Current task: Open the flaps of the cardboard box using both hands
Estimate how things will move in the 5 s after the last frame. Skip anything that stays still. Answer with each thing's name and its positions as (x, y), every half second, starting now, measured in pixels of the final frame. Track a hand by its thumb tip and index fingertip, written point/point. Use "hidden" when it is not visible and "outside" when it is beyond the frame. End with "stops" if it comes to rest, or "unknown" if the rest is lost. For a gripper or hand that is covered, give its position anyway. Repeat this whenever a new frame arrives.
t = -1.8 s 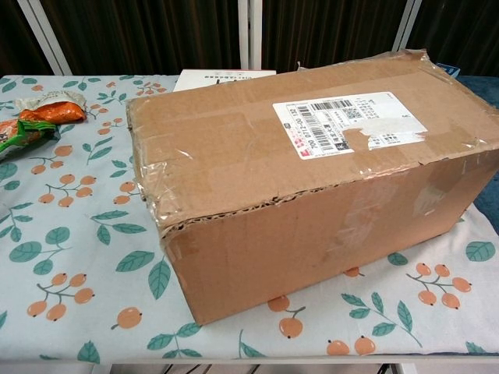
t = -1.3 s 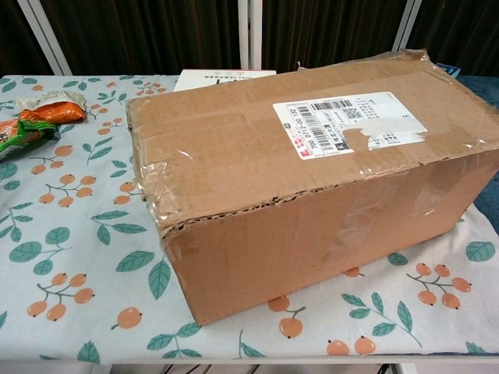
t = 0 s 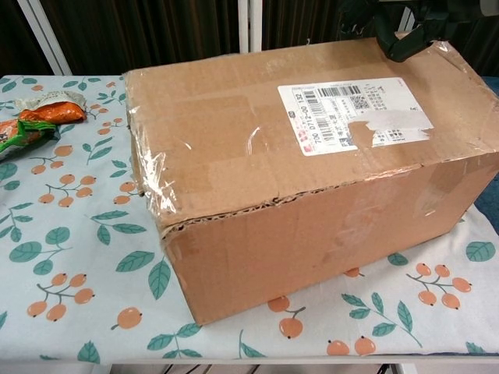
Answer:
brown cardboard box: (306, 168) (303, 153) (300, 149) (300, 169) (306, 191) (307, 192) (307, 192) (306, 184) (305, 169) (306, 167) (308, 174)
right robot hand: (380, 17)/(347, 39) (419, 0)/(390, 0) outside outside outside (465, 140)/(373, 11) (437, 151)/(355, 36) (389, 92)/(340, 14) outside outside outside

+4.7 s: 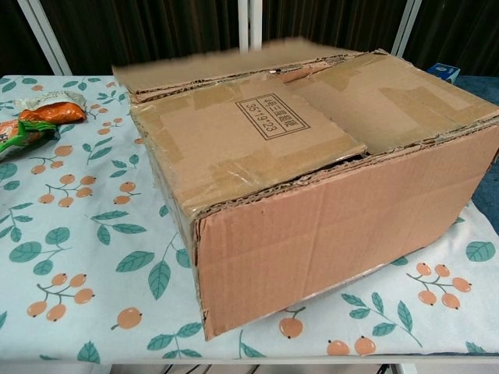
brown cardboard box: (307, 171) (309, 176) (309, 176) (309, 176) (309, 176) (308, 176) (295, 178) (291, 168) (287, 165) (283, 173) (288, 181)
left robot hand: outside outside (109, 61)/(160, 0) (268, 107)/(326, 27) (313, 99)/(325, 86) (324, 142)/(330, 119) (327, 132)/(308, 111) (298, 67)/(282, 41) outside outside outside

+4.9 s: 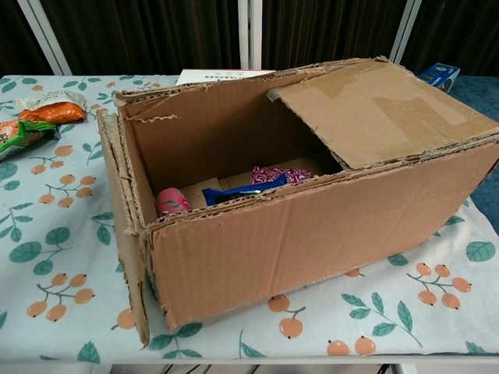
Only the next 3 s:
brown cardboard box: (288, 181) (288, 181) (288, 181) (288, 181) (292, 179) (298, 173) (301, 170)
right robot hand: outside outside (293, 66)/(281, 129) (302, 100)/(310, 151) (324, 85)/(335, 138) (371, 16)/(384, 46) outside

